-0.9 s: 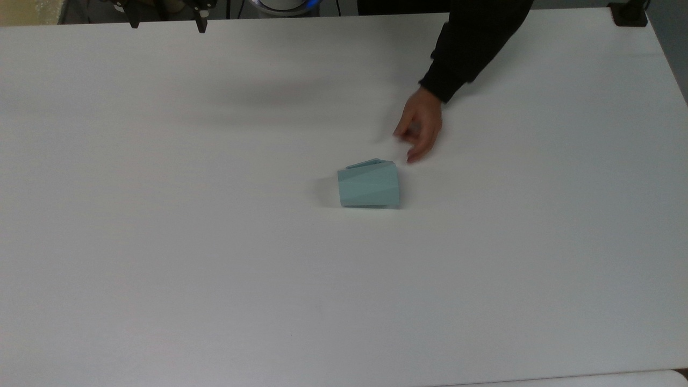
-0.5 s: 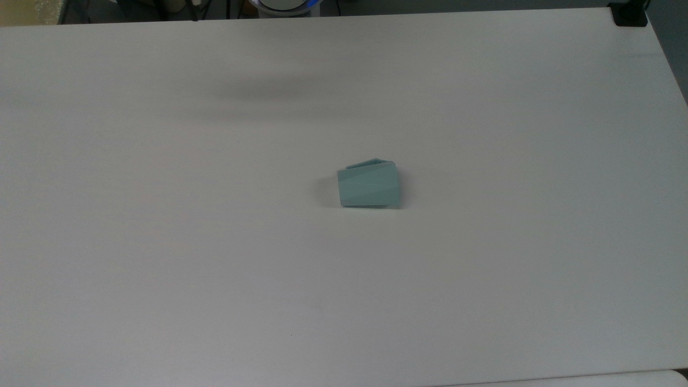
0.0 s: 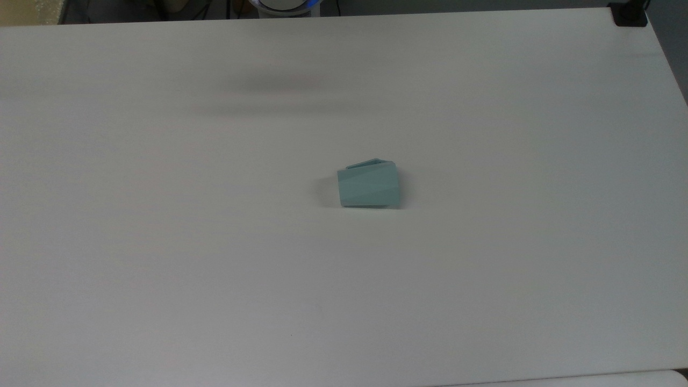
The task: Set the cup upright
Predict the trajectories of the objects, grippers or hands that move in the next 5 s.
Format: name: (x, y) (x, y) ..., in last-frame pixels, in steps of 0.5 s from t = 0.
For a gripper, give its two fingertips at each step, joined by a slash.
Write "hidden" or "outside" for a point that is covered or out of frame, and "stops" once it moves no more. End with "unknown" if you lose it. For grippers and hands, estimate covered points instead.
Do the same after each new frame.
robot gripper: outside outside (307, 78)/(365, 97) (354, 111)/(398, 133) (381, 132)/(414, 154) (393, 142)/(422, 163) (392, 151)/(419, 171) (371, 164)/(397, 184) (362, 178)/(369, 184) (358, 176)/(364, 182) (356, 175)/(363, 180)

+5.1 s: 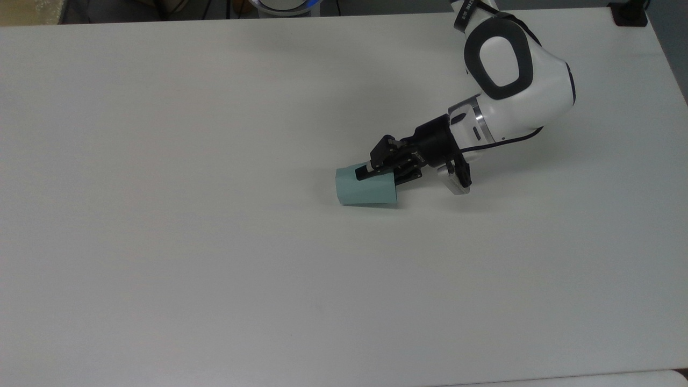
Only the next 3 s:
teal faceted cup: (367, 183) (372, 163) (360, 154) (318, 130) (295, 139) (288, 142) (288, 143)
robot gripper: (356, 174)/(362, 180) (356, 154)/(361, 158) (336, 151)/(343, 154) (292, 130)/(299, 133) (271, 138)/(277, 140) (255, 138)/(281, 144) (235, 114)/(285, 127)

